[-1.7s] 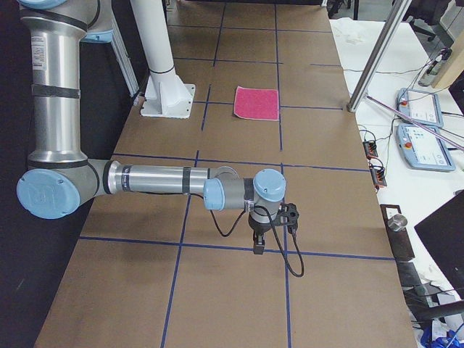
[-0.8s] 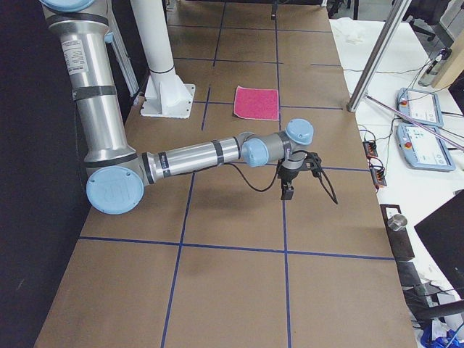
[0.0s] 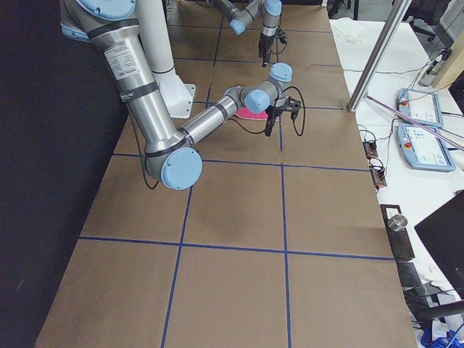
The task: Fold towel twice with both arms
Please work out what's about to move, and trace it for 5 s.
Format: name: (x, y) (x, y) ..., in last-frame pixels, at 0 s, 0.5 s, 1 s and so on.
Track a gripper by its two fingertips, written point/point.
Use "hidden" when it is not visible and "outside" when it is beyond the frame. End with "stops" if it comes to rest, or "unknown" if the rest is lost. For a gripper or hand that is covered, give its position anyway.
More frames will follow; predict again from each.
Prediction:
robot's left gripper: (260, 58)/(263, 67) (247, 71)/(255, 79) (240, 75)/(247, 84) (238, 77)/(244, 85) (238, 77)/(244, 86) (235, 79)/(241, 88) (234, 80)/(240, 89) (234, 82)/(240, 91) (234, 84)/(239, 91) (235, 87)/(238, 90) (236, 88)/(237, 90)
robot's right gripper: (272, 121)/(268, 135) (254, 105)/(247, 117) (240, 102)/(234, 114) (239, 102)/(233, 113) (242, 107)/(233, 118) stops

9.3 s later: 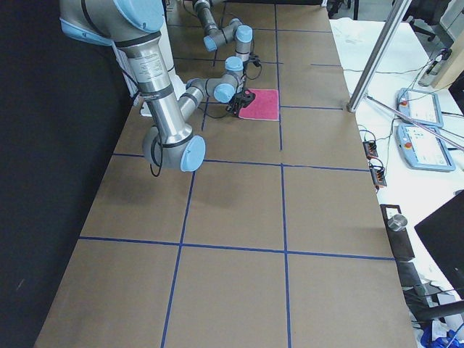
robot's left gripper: (237, 88)/(237, 88) (239, 88)/(239, 88) (245, 85)/(245, 85) (249, 83)/(249, 83) (252, 83)/(252, 83) (253, 83)/(253, 83) (253, 84)/(253, 84) (253, 82)/(253, 82) (256, 81)/(256, 81) (260, 82)/(260, 82) (262, 84)/(262, 84)
robot's right gripper: (236, 115)/(236, 115) (236, 114)/(236, 114) (240, 112)/(240, 113) (245, 112)/(245, 112) (249, 110)/(249, 110) (251, 110)/(251, 110) (250, 106)/(250, 106) (249, 102)/(249, 102) (253, 105)/(253, 105) (257, 107)/(257, 107) (259, 111)/(259, 111)

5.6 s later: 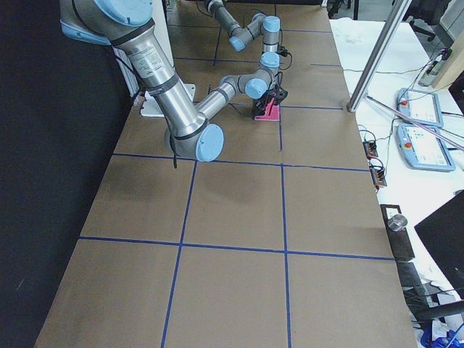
robot's left gripper: (267, 84)/(267, 84) (269, 85)/(269, 85) (270, 85)/(271, 85) (270, 80)/(278, 85) (274, 74)/(283, 79) (271, 72)/(276, 77) (260, 81)/(264, 86) (258, 84)/(261, 89) stops
robot's right gripper: (263, 111)/(263, 111) (266, 112)/(266, 112) (266, 112)/(266, 112) (276, 109)/(269, 117) (286, 106)/(278, 118) (286, 110)/(279, 123) (285, 112)/(278, 125) (284, 118)/(277, 131) (284, 125)/(277, 138) stops

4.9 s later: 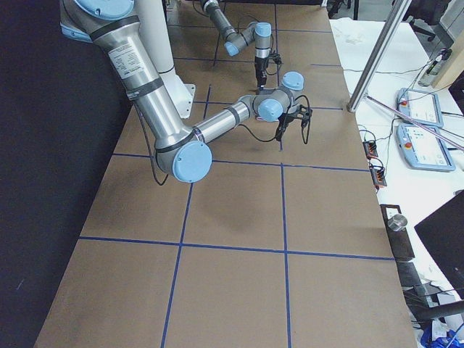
robot's left gripper: (259, 87)/(261, 91) (258, 88)/(260, 92) (257, 90)/(259, 92) (258, 91)/(258, 91) (260, 90)/(260, 90) (264, 87)/(264, 88) (268, 89)/(268, 89) (267, 98)/(267, 99) (262, 106)/(262, 106) (262, 109)/(261, 109) (262, 108)/(261, 110)
robot's right gripper: (285, 126)/(279, 140) (286, 126)/(279, 140) (286, 126)/(280, 140) (286, 126)/(280, 140) (287, 126)/(280, 140) (288, 127)/(282, 141) (291, 135)/(285, 150) (293, 150)/(288, 167) (293, 155)/(289, 172) stops

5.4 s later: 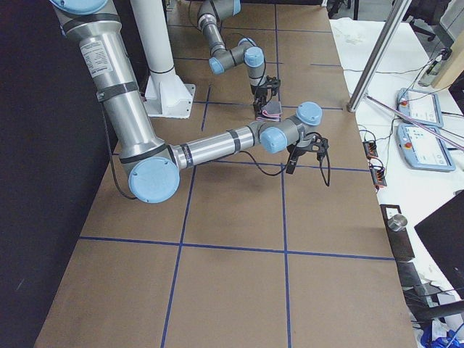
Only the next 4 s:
robot's left gripper: (265, 106)/(261, 114) (268, 96)/(263, 107) (275, 65)/(271, 72) (274, 33)/(271, 39) (267, 12)/(265, 19) outside/(263, 5) outside outside outside
robot's right gripper: (293, 155)/(288, 172) (295, 152)/(290, 170) (300, 150)/(298, 169) (302, 164)/(304, 184) (295, 190)/(298, 212) (286, 205)/(288, 228) (278, 211)/(280, 235) (267, 215)/(267, 239) (263, 218)/(263, 242)

